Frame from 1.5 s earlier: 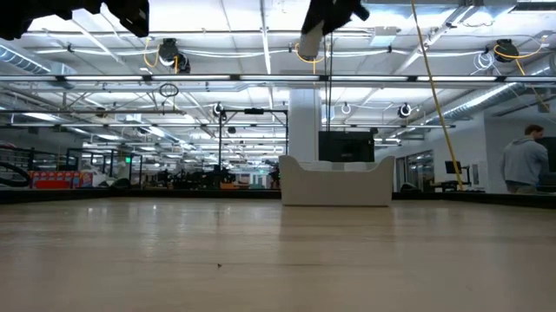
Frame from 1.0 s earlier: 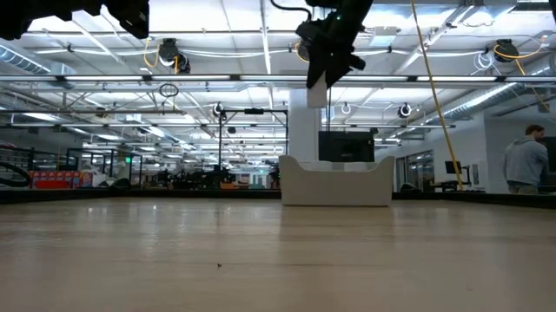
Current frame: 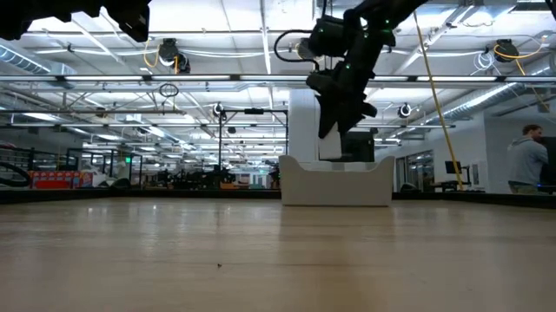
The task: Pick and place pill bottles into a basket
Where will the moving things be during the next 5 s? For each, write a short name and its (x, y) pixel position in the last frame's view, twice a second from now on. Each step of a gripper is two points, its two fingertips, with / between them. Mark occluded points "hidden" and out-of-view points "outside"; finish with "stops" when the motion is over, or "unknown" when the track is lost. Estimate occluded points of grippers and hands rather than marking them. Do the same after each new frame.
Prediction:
white pill bottle: (329, 140) (330, 149) (330, 159) (331, 168) (334, 175) (337, 182) stops
robot's right gripper: (323, 132)/(333, 136) (323, 143)/(333, 148) (325, 156)/(335, 161) (324, 158)/(334, 163) (326, 165)/(336, 170) (330, 175)/(340, 179) (330, 175)/(341, 179) (323, 170)/(334, 176) (322, 170)/(334, 176) (319, 138)/(330, 146) (323, 41)/(328, 58)

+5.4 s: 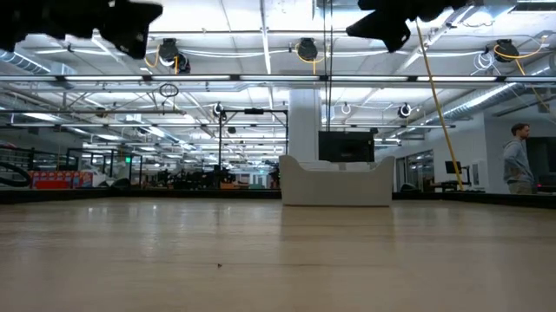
robot's left gripper: (161, 3)/outside (136, 70)/(109, 55) (151, 72)/(130, 58) (157, 74)/(142, 60) (158, 84)/(146, 70) (154, 97)/(143, 88) (159, 109)/(154, 97) stops
robot's right gripper: (356, 0)/(347, 26) (435, 45)/(405, 75) (467, 45)/(433, 74) (475, 30)/(441, 57) (476, 36)/(445, 60) (476, 51)/(445, 73) (471, 53)/(442, 73) (449, 77)/(429, 89) (435, 89)/(422, 96) (435, 88)/(422, 95) (434, 79)/(422, 93)

